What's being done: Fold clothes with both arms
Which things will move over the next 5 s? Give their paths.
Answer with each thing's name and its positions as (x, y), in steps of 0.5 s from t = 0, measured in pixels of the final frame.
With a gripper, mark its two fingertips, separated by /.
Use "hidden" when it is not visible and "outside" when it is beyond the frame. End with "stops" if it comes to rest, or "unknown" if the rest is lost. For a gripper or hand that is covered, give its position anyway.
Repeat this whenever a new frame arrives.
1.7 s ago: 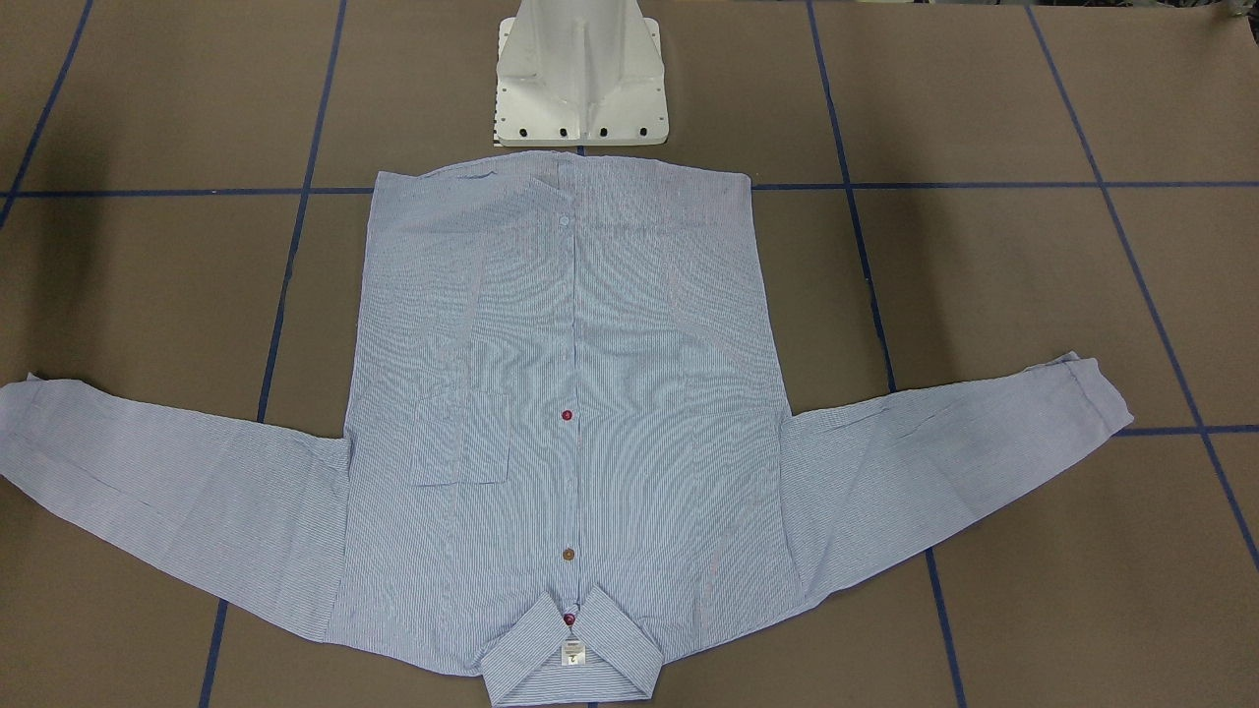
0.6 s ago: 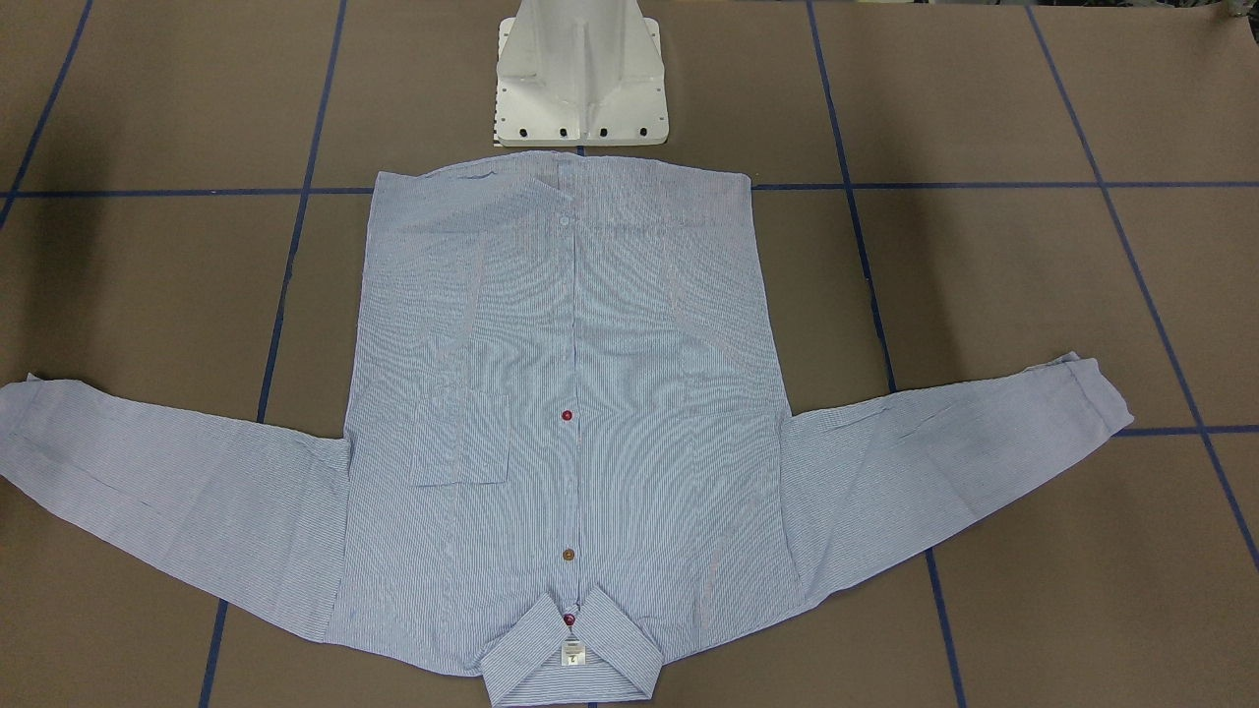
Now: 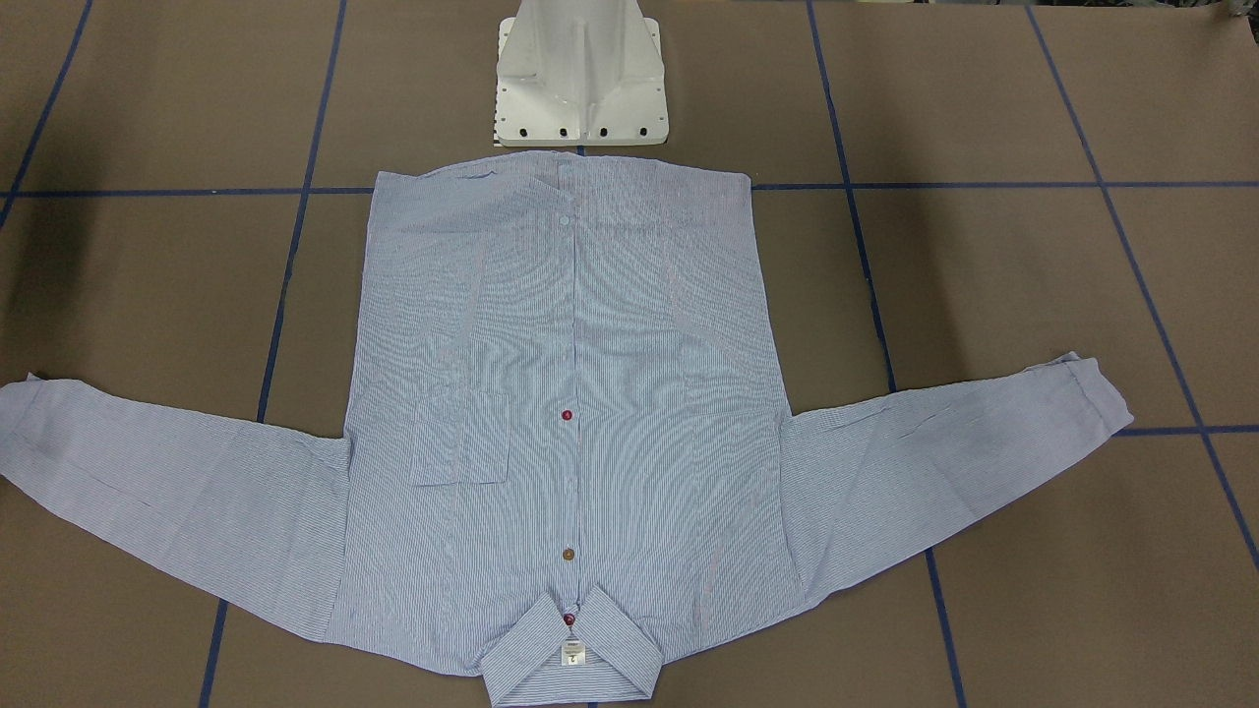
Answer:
robot's right gripper: outside (18, 347)/outside (45, 358)/outside (55, 365)/outside (54, 378)/(2, 367) (49, 378)/outside (48, 385)/outside (47, 388)/(5, 371) (37, 388)/(22, 383) (33, 388)/(32, 387) (75, 416)/(74, 416)

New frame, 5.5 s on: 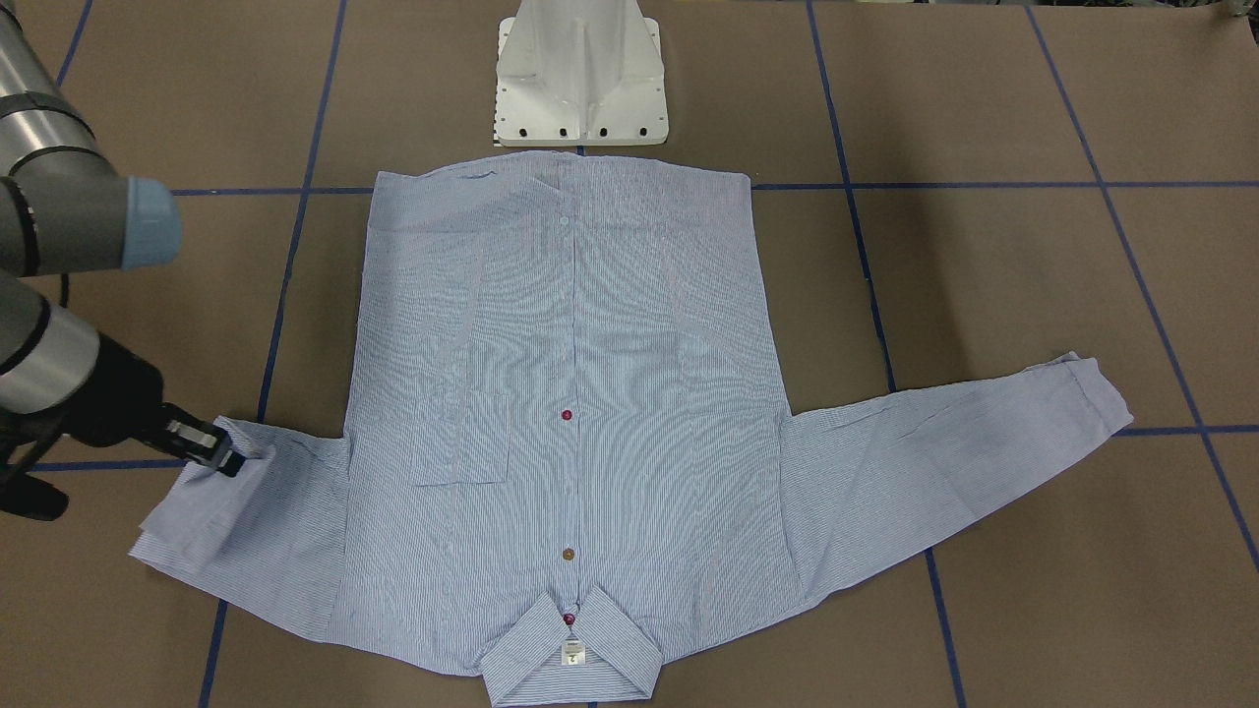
light blue striped shirt: (598, 435) (610, 433) (623, 432) stops
robot's left gripper: outside outside outside outside outside outside outside (1229, 399)/(1167, 389) (1187, 402)/(1135, 400) (1148, 406)/(1101, 403) (1132, 408)/(1090, 406)
robot's right gripper: (214, 470)/(213, 470) (468, 437)/(467, 436) (618, 439)/(617, 438) (666, 448)/(665, 448) (707, 447)/(686, 441) (750, 452)/(676, 429) (706, 454)/(635, 430) (569, 452)/(507, 428) (485, 429)/(427, 408) (450, 411)/(394, 392) (439, 402)/(383, 383)

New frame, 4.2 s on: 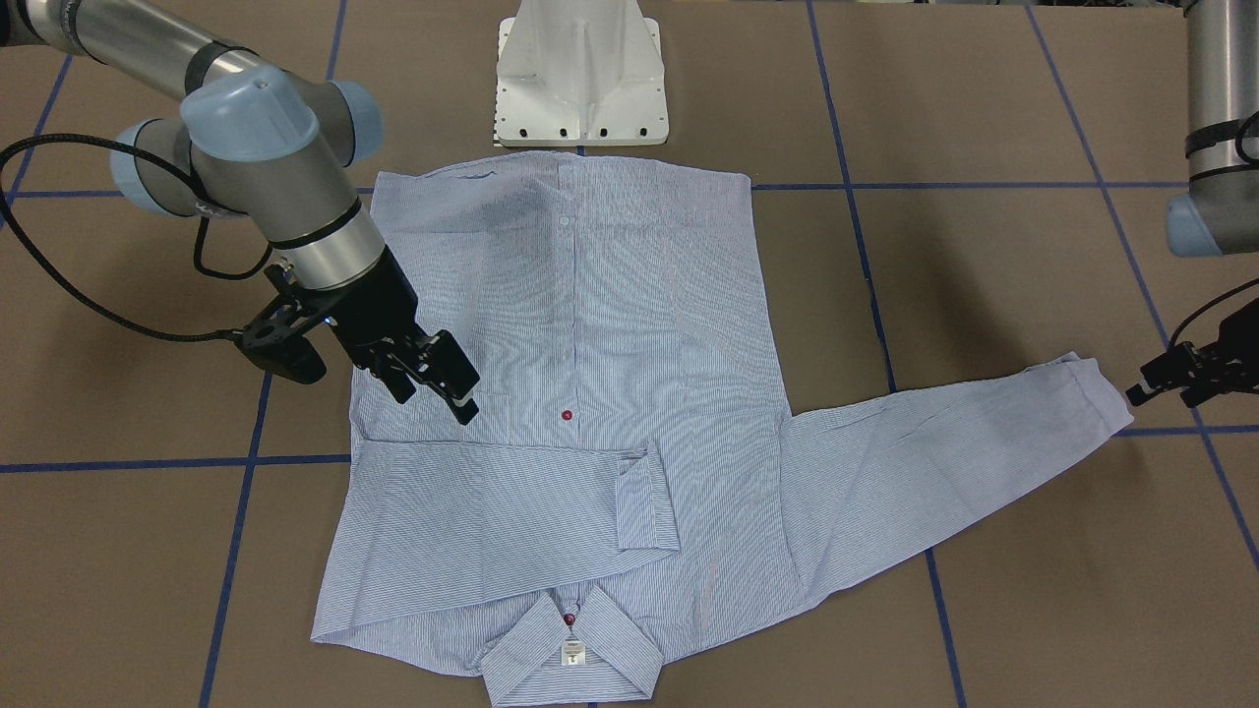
light blue striped shirt: (629, 431) (629, 431) (629, 431) (628, 431) (625, 431) (620, 430) (600, 427) (580, 424) (570, 423) stops
robot's left gripper: (1172, 404)/(1123, 401) (1136, 408)/(1092, 405) (1129, 408)/(1091, 406) (1115, 408)/(1100, 408) (1089, 413)/(1088, 413) (1010, 434)/(1009, 434) (800, 434)/(799, 435) (598, 408)/(598, 408) (494, 389)/(493, 389) (476, 390)/(475, 390) (452, 390)/(442, 398)
robot's right gripper: (457, 416)/(400, 397) (445, 407)/(389, 388) (435, 398)/(380, 380) (435, 395)/(380, 378) (423, 399)/(368, 380) (334, 416)/(277, 396) (248, 428)/(189, 408) (185, 432)/(123, 413) (173, 430)/(112, 410) stops

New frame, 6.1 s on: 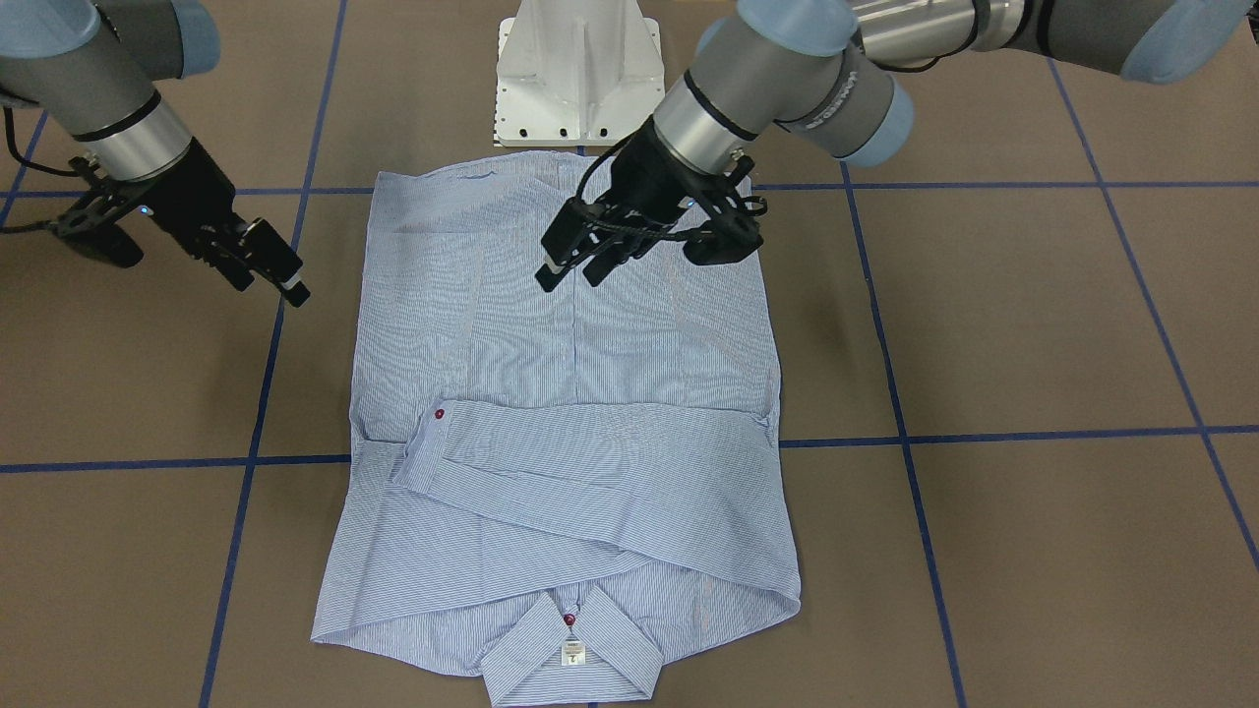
robot's left gripper: (575, 287)/(531, 292) (680, 229)/(635, 221) (712, 205)/(666, 194) (713, 210)/(667, 199) (711, 214)/(664, 205) (712, 220)/(666, 214) (752, 200)/(711, 200) (786, 169)/(754, 176) (768, 169)/(739, 179) (756, 175)/(728, 185) (752, 180)/(726, 190)
robot's right gripper: (294, 317)/(242, 301) (361, 230)/(312, 215) (408, 197)/(364, 180) (414, 188)/(375, 173) (409, 191)/(381, 179) (396, 185)/(394, 185) (398, 180)/(397, 180) stops

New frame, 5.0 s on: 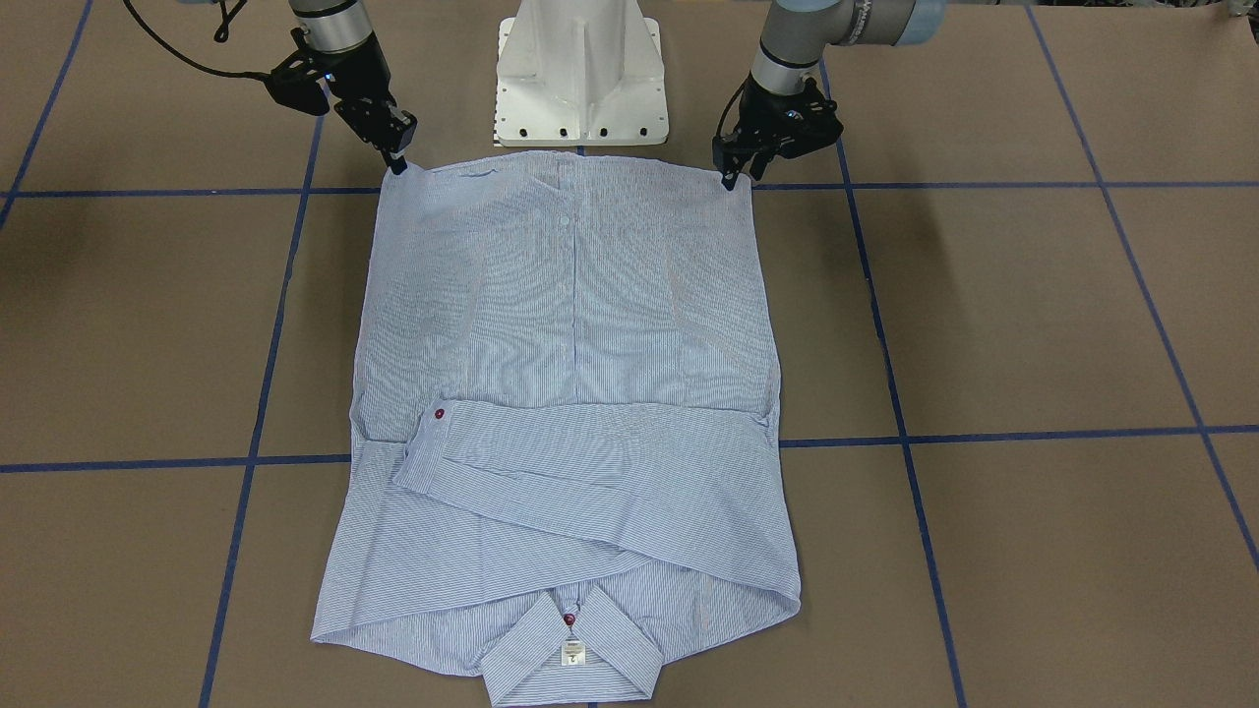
light blue striped shirt: (565, 423) (565, 423) (565, 415) (567, 389) (569, 364) (569, 367) (569, 389) (570, 424) (570, 459) (570, 477) (571, 480)
robot's left gripper: (752, 180)/(726, 190) (749, 183)/(731, 190) (740, 186)/(740, 186) (734, 149)/(734, 149) (725, 84)/(724, 85) (740, 110)/(739, 110) (781, 217)/(780, 217) (807, 294)/(807, 294) (816, 391)/(816, 391) (808, 474)/(808, 474) (814, 515)/(814, 515)
robot's right gripper: (402, 173)/(401, 173) (402, 173)/(401, 173) (403, 171)/(402, 171) (397, 155)/(396, 155) (373, 119)/(372, 119) (367, 141)/(367, 141) (359, 208)/(358, 207) (306, 292)/(305, 291) (299, 385)/(298, 384) (305, 470)/(304, 469) (315, 514)/(314, 513)

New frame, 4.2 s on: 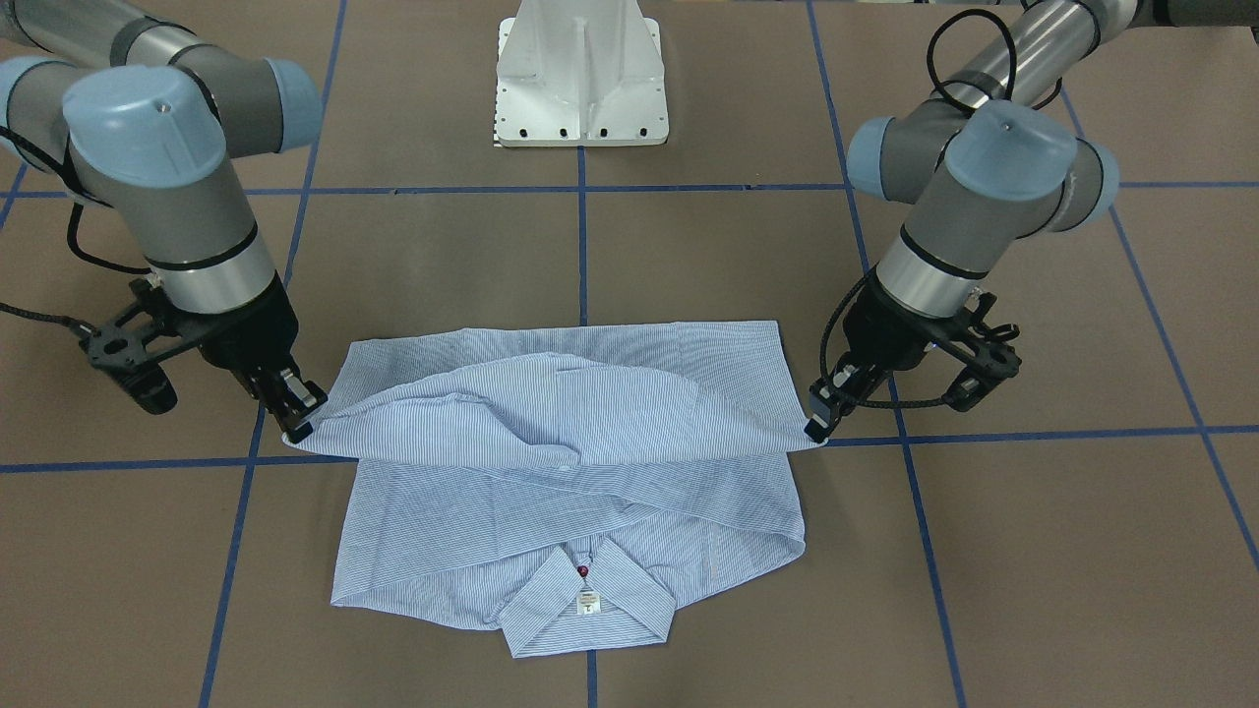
light blue striped shirt: (570, 476) (570, 479) (572, 481) (575, 483) (579, 485) (580, 486) (580, 486) (580, 486) (580, 486) (580, 486) (534, 405)
robot's left gripper: (817, 433)/(816, 433) (806, 499)/(805, 500) (830, 536)/(830, 537) (852, 551)/(828, 572) (879, 536)/(834, 565) (893, 476)/(845, 489) (902, 464)/(854, 476) (906, 463)/(859, 475) (910, 461)/(863, 474) (909, 461)/(863, 474) (903, 454)/(856, 465)
robot's right gripper: (302, 430)/(301, 429) (310, 493)/(309, 492) (327, 540)/(326, 539) (343, 579)/(303, 548) (345, 546)/(285, 506) (363, 405)/(312, 376) (392, 369)/(345, 342) (397, 377)/(355, 355) (395, 377)/(364, 361) (382, 364)/(381, 363) (361, 294)/(361, 294)

